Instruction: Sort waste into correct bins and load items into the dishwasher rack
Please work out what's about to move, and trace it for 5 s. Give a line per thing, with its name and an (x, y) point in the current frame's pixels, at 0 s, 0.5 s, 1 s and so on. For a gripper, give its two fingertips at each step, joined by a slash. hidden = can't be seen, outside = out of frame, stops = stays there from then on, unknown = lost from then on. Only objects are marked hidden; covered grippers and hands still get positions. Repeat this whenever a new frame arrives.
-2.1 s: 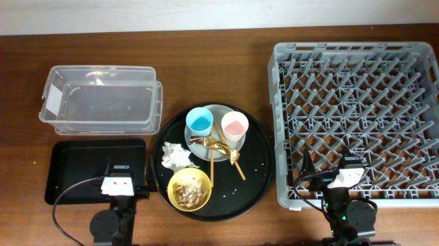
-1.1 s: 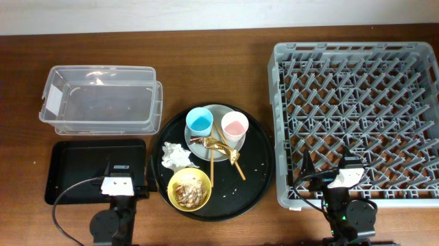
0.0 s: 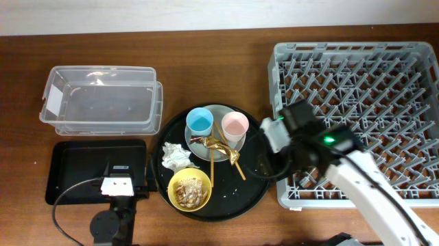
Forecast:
wooden chopstick: (230, 151) (226, 144) (219, 133) (237, 113) (296, 90) (289, 110) stops
wooden chopstick: (212, 153) (212, 153) (212, 153) (212, 153) (212, 153) (212, 153) (212, 153) (212, 153) (214, 151) (213, 142) (210, 129)
robot's right gripper: (261, 170)/(274, 164) (234, 171)/(245, 165) (241, 172)/(241, 172) (240, 135)/(241, 135) (297, 123)/(297, 123) (279, 128)/(297, 129) (208, 154)/(223, 152) (209, 166)/(219, 166) (214, 171)/(216, 171) (216, 169)/(217, 169) (210, 158)/(211, 158)

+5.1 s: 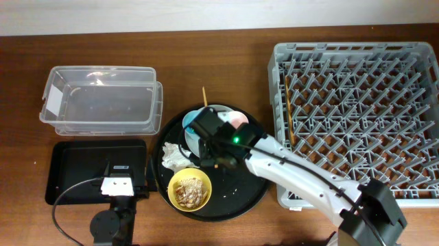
wooden chopstick: (210, 127) (289, 111) (290, 121) (290, 126) stops
robot's left gripper: (111, 156)/(149, 156) (111, 156)/(149, 156) (111, 156)/(149, 156) (111, 156)/(149, 156) (113, 155)/(151, 156) (141, 130)/(175, 145) (148, 157)/(165, 144) (161, 164)/(180, 146) (167, 154)/(169, 152) (116, 90)/(119, 87) (139, 108)/(172, 101)
robot's right gripper: (213, 154)/(214, 154) (294, 126)/(295, 127) (292, 129)/(296, 128) (291, 125)/(298, 125) (270, 127)/(288, 123) (264, 130)/(295, 122) stops

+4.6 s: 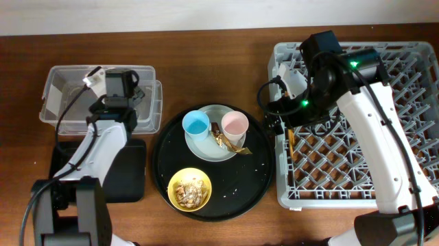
gold foil wrapper: (228, 141) (228, 141) (228, 141) (228, 143) (228, 146) (225, 149) hidden (126, 106) (119, 105) stops
robot's left gripper: (107, 100)/(125, 86) (165, 131)/(197, 127) (222, 150)/(235, 143) (221, 150)/(233, 143) (224, 156)/(235, 150) (225, 154)/(226, 154) (132, 110)/(133, 109) (123, 103)/(135, 92) (191, 188)/(207, 186) (202, 195)/(218, 194) (201, 189)/(211, 188)

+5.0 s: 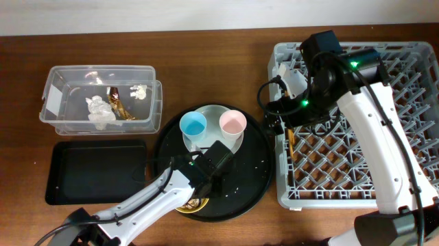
yellow bowl: (189, 191) (189, 191) (187, 191) (182, 187) (128, 163) (80, 164) (95, 150) (82, 146) (81, 144) (85, 147) (149, 146)
rice and food scraps: (189, 195) (190, 195) (188, 194) (183, 191) (128, 167) (80, 171) (92, 175) (88, 180) stops
robot's left gripper: (201, 189)/(211, 188) (204, 187)/(212, 186) (206, 188)/(209, 188) (203, 184)/(203, 184) (147, 152)/(147, 152) (91, 151)/(91, 151) (93, 143)/(93, 143) (77, 143)/(77, 143) (76, 142)/(76, 142) (79, 144)/(79, 144) (154, 140)/(154, 140)

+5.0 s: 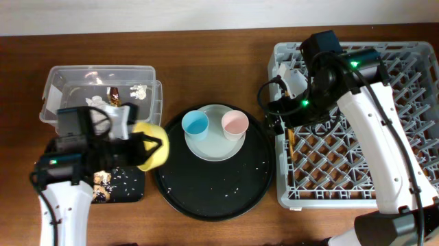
yellow bowl: (149, 146) (180, 172) (199, 185) (200, 182) stops
blue cup: (195, 125) (195, 125) (195, 125) (195, 125) (195, 125) (198, 115) (193, 124) (193, 126) (205, 135) stops
robot's left gripper: (154, 140)/(154, 140) (213, 176)/(213, 176) (205, 180)/(218, 183) (165, 118)/(177, 116) (179, 125)/(188, 123) (184, 126)/(184, 126) (179, 122)/(179, 122) (182, 122)/(182, 122) (197, 129)/(197, 129) stops
robot's right gripper: (264, 129)/(295, 122) (264, 129)/(295, 122) (264, 129)/(295, 122) (264, 129)/(295, 122) (264, 129)/(295, 122) (264, 129)/(295, 122) (263, 127)/(294, 119) (239, 144)/(241, 126) (219, 159)/(211, 131) (210, 145)/(210, 131) (213, 151)/(214, 136)

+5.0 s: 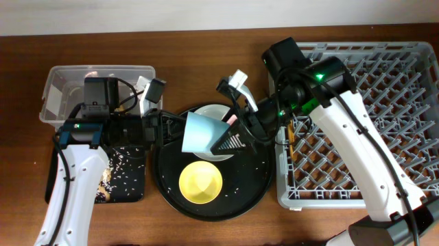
blue cup: (206, 135) (207, 133) (228, 115) (322, 74) (311, 99) (311, 99) (311, 99) (311, 99) (311, 99) (311, 99) hidden
pink cup: (235, 125) (235, 125) (235, 125) (235, 125) (235, 125) (234, 126) (226, 125) (207, 120) (188, 115) (186, 119) (198, 127)
robot's left gripper: (198, 126)/(198, 126) (199, 130)/(199, 130) (183, 126)/(184, 126) (176, 134)/(179, 134) (175, 135)/(179, 135) (217, 117)/(238, 118) (221, 127)/(228, 127) (194, 117)/(194, 117) (182, 115)/(182, 115) (176, 116)/(176, 116) (188, 122)/(188, 122)
robot's right gripper: (213, 151)/(214, 136) (217, 142)/(218, 132) (238, 121)/(243, 113) (318, 82)/(338, 82) (304, 91)/(338, 91) (305, 90)/(339, 90) (305, 90)/(339, 90) (305, 90)/(339, 90) (281, 97)/(310, 101) (216, 125)/(210, 117) (209, 139)/(201, 126)

